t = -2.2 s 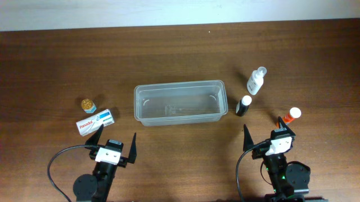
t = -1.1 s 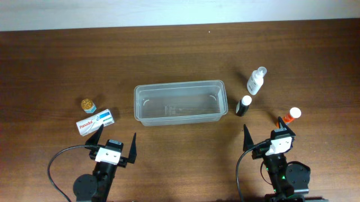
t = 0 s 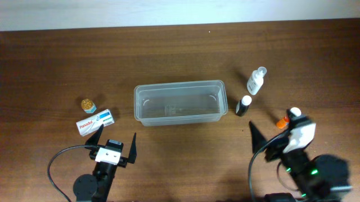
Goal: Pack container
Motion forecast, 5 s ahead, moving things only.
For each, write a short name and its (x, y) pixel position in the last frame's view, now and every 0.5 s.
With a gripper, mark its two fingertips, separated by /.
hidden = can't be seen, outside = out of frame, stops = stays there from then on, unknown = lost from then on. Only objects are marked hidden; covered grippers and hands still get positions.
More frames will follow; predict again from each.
white spray bottle: (256, 81) (256, 81) (256, 81) (256, 81) (256, 81) (256, 81) (256, 81) (256, 74) (256, 58) (210, 63) (213, 89)
robot's right gripper: (251, 122)/(283, 111) (250, 69)/(281, 66) (244, 65)/(271, 66) (249, 73)/(273, 73) (250, 77)/(269, 76) (249, 80)/(262, 79) (254, 80)/(261, 80) (251, 81)/(257, 81) (252, 55)/(258, 54) (208, 65)/(214, 64) (209, 86)/(215, 85)

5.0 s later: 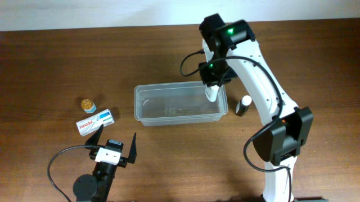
robot's right gripper: (209, 86)/(215, 85) (210, 88)/(216, 87) (209, 91)/(215, 91) (208, 90)/(214, 89) (208, 89)/(214, 89) (210, 92)/(215, 91) (208, 92)/(218, 90) (209, 77)/(228, 75) (234, 82)/(254, 83) (234, 96)/(252, 98) (237, 99)/(251, 102)

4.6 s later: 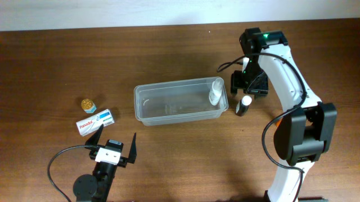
dark bottle with white cap: (244, 106) (244, 106) (244, 106) (244, 105) (250, 83) (241, 75) (219, 85) (208, 91) (205, 93) stops
robot's right gripper: (234, 97)/(252, 99) (238, 99)/(251, 102) (240, 104)/(248, 105) (242, 103)/(245, 104) (248, 77)/(251, 78) (235, 69)/(239, 69) (208, 83)/(212, 82) (204, 89)/(207, 89) (202, 92)/(205, 91) stops

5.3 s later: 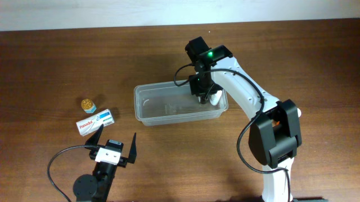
robot's right gripper: (200, 94)/(205, 93) (199, 94)/(206, 93) (198, 94)/(207, 93) (199, 95)/(208, 93) (199, 73)/(209, 72) (248, 57)/(264, 57) (305, 99)/(323, 107) (295, 102)/(311, 111) (286, 110)/(300, 118) (279, 109)/(292, 114) (284, 113)/(288, 115)

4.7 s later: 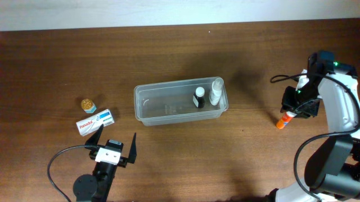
orange tube with white cap: (287, 118) (287, 120) (270, 104) (254, 89) (237, 91) (227, 97) (216, 103) (213, 106) stops
robot's right gripper: (281, 111)/(290, 115) (284, 113)/(288, 115) (282, 111)/(287, 112) (252, 85)/(257, 85) (221, 84)/(226, 83) (214, 92)/(219, 91) (213, 103)/(217, 103) (212, 104)/(216, 104) (211, 105)/(216, 104) (206, 105)/(220, 104) (207, 82)/(235, 79)

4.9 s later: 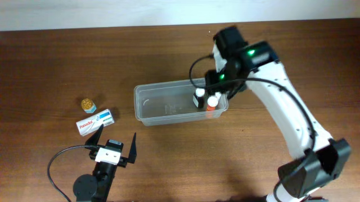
white Panadol box: (95, 122) (95, 122) (95, 122) (95, 122) (95, 122) (95, 122) (95, 122) (95, 122) (95, 122) (103, 121) (110, 118)
robot's left gripper: (104, 125)/(134, 134) (104, 125)/(134, 134) (87, 125)/(121, 130) (78, 103)/(111, 104) (81, 114)/(110, 106) (72, 111)/(102, 110) (78, 108)/(103, 119) (89, 118)/(108, 130) (92, 120)/(110, 131) (105, 120)/(114, 124) (108, 115)/(119, 116)
robot's right gripper: (207, 90)/(224, 88) (277, 62)/(309, 71) (318, 67)/(349, 83) stops

